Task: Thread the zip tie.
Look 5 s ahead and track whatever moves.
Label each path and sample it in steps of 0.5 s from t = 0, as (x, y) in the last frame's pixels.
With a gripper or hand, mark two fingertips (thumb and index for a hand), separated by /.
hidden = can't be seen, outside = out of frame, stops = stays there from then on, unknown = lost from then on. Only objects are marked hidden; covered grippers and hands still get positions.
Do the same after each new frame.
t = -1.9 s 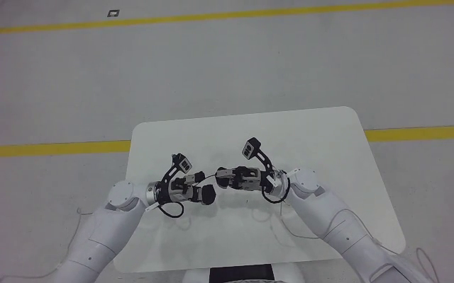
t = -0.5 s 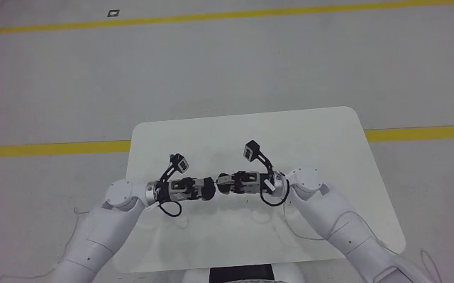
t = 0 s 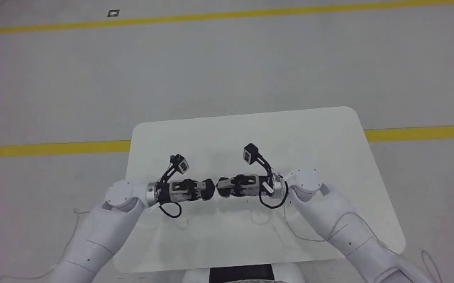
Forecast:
black zip tie: (204, 186) (204, 187) (204, 187) (203, 187) (202, 187) (197, 186) (189, 183) stops
robot's left gripper: (214, 188)/(213, 185) (214, 187)/(214, 186) (214, 187)/(214, 187) (211, 185)/(211, 185) (215, 189)/(215, 189) (203, 183)/(203, 183) (198, 181)/(198, 181) stops
robot's right gripper: (216, 185)/(216, 186) (215, 187)/(215, 187) (215, 187)/(215, 188) (220, 177)/(220, 187) (233, 159)/(226, 184) (238, 160)/(248, 172) (236, 173)/(259, 176) (251, 193)/(283, 177) (251, 198)/(283, 180) (259, 206)/(288, 183) (260, 209)/(287, 185)

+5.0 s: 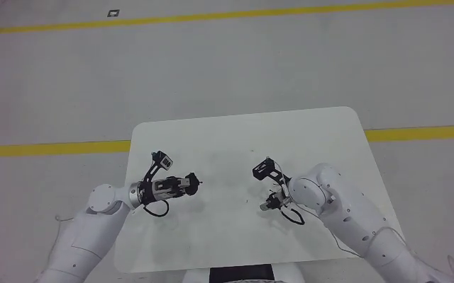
black zip tie: (189, 183) (189, 183) (189, 183) (189, 183) (189, 183) (189, 183) (189, 183) (189, 183) (191, 182) (205, 187) (214, 185)
black zip tie: (277, 196) (277, 196) (277, 196) (277, 196) (279, 194) (279, 189) (276, 187) (271, 188) (265, 184) (252, 177) (245, 177)
robot's left gripper: (198, 181)/(198, 181) (198, 181)/(198, 181) (198, 181)/(198, 181) (198, 181)/(198, 181) (198, 181)/(198, 181) (198, 181)/(198, 181) (198, 181)/(198, 181) (198, 181)/(198, 181) (200, 180)/(200, 180) (214, 186)/(214, 185) (224, 183)/(224, 183)
robot's right gripper: (260, 209)/(287, 185) (267, 202)/(290, 182) (274, 195)/(281, 189) (274, 196)/(283, 189) (278, 193)/(279, 193) (278, 188)/(278, 188) (273, 184)/(273, 184) (268, 185)/(269, 185) (265, 182)/(266, 182) (254, 172)/(254, 171) (245, 174)/(245, 174)

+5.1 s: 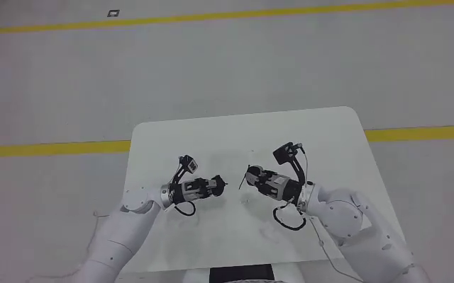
robot's right gripper: (245, 174)/(245, 174) (244, 169)/(244, 169) (244, 168)/(244, 168) (243, 168)/(243, 168) (242, 168)/(243, 168) (242, 168)/(242, 168) (242, 170)/(243, 170) (244, 170)/(244, 170) (240, 171)/(241, 171) (239, 173)/(239, 173) (235, 174)/(236, 174)

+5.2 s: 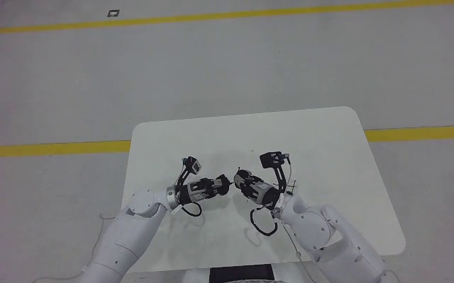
black zip tie: (220, 183) (220, 183) (220, 183) (220, 183) (220, 183) (220, 183) (220, 183) (220, 183) (220, 183) (216, 179) (207, 173)
black zip tie: (234, 180) (233, 181) (232, 182) (232, 182) (232, 183) (231, 184) (231, 184) (232, 183) (231, 183) (228, 178) (220, 170)
robot's left gripper: (229, 182)/(229, 182) (229, 182)/(229, 182) (229, 182)/(229, 182) (229, 182)/(229, 182) (229, 182)/(229, 182) (229, 182)/(229, 182) (229, 182)/(229, 182) (229, 182)/(229, 182) (229, 182)/(229, 182) (229, 179)/(229, 179) (216, 170)/(215, 170)
robot's right gripper: (234, 176)/(235, 176) (232, 175)/(232, 175) (231, 178)/(231, 177) (233, 177)/(233, 177) (234, 180)/(234, 180) (232, 182)/(232, 182) (224, 181)/(243, 178) (233, 175)/(237, 174) (234, 176)/(234, 176) (237, 171)/(252, 170) (245, 171)/(262, 174)

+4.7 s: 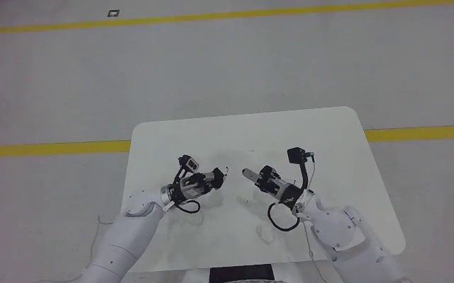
black zip tie: (214, 177) (203, 171) (206, 172) stops
black zip tie: (226, 175) (216, 167) (219, 168) (221, 168) (220, 165) (220, 165) (220, 165) (221, 168) (231, 171) (233, 171) (228, 173)
robot's left gripper: (222, 174)/(222, 174) (212, 166)/(212, 166) (208, 166)/(208, 165) (218, 168)/(218, 168) stops
robot's right gripper: (243, 171)/(262, 172) (244, 172)/(258, 177) (249, 166)/(239, 188) (239, 169)/(228, 194) (238, 166)/(224, 193) (226, 174)/(220, 185) (225, 172)/(222, 178) (226, 174)/(226, 174) (234, 171)/(234, 171) (239, 171)/(239, 171) (244, 170)/(244, 170)

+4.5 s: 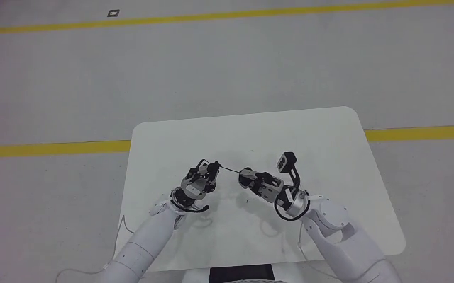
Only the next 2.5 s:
black zip tie: (209, 171) (209, 171) (209, 171) (210, 171) (216, 175) (222, 180)
black zip tie: (233, 171) (228, 173) (224, 175) (222, 177) (227, 180) (232, 184)
robot's left gripper: (217, 166)/(217, 165) (217, 166)/(217, 165) (217, 166)/(217, 165) (217, 166)/(217, 165) (217, 166)/(217, 165) (232, 179)/(232, 178)
robot's right gripper: (239, 171)/(239, 171) (244, 170)/(244, 170) (249, 167)/(249, 167) (250, 166)/(250, 166) (262, 154)/(250, 170) (293, 146)/(279, 159)

